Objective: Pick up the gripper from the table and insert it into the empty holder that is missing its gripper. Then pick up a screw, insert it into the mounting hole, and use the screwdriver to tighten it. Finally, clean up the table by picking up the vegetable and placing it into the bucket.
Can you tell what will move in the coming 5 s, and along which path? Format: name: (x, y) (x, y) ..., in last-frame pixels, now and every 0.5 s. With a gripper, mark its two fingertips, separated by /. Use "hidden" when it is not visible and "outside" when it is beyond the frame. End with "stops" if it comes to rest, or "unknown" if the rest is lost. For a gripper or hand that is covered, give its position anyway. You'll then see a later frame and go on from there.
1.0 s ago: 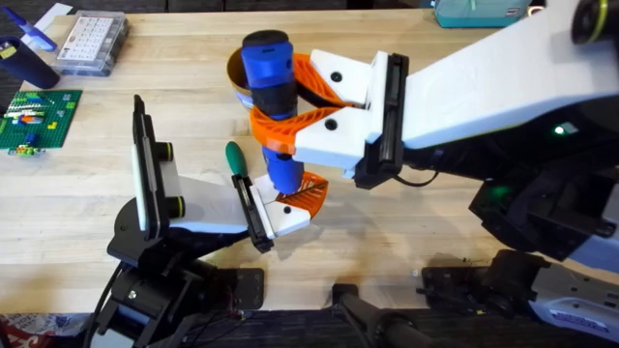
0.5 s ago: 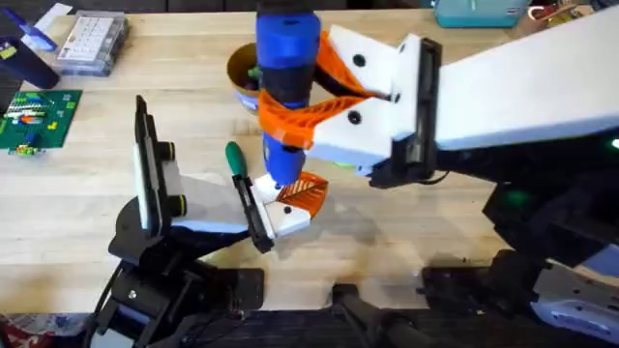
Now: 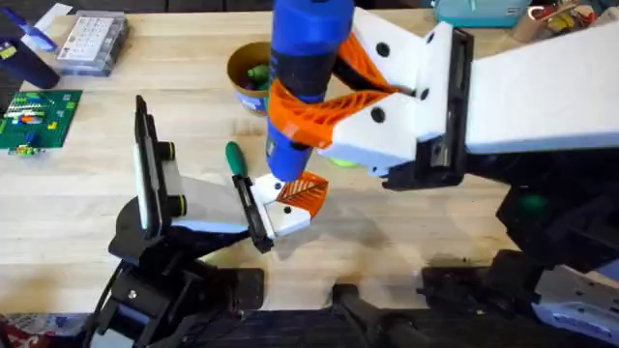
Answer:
blue and black electric screwdriver: (299, 81) (292, 83) (274, 56) (259, 69) (247, 85) (248, 89) (242, 94) (242, 94) (243, 94) (245, 96) (247, 100)
right gripper: (272, 93)/(291, 48) (264, 91)/(281, 45) (239, 58)/(258, 10) (227, 73)/(240, 24) (215, 95)/(223, 46) (217, 98)/(225, 50) (211, 102)/(219, 58) (211, 102)/(219, 58) (212, 102)/(220, 58) (214, 104)/(221, 60) (217, 107)/(224, 64)

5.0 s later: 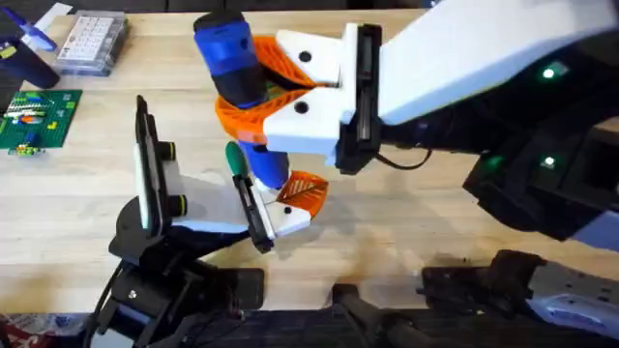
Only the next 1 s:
blue and black electric screwdriver: (247, 100) (248, 100) (266, 61)
right gripper: (217, 107)/(224, 64) (218, 107)/(225, 64) (230, 68)/(248, 15)

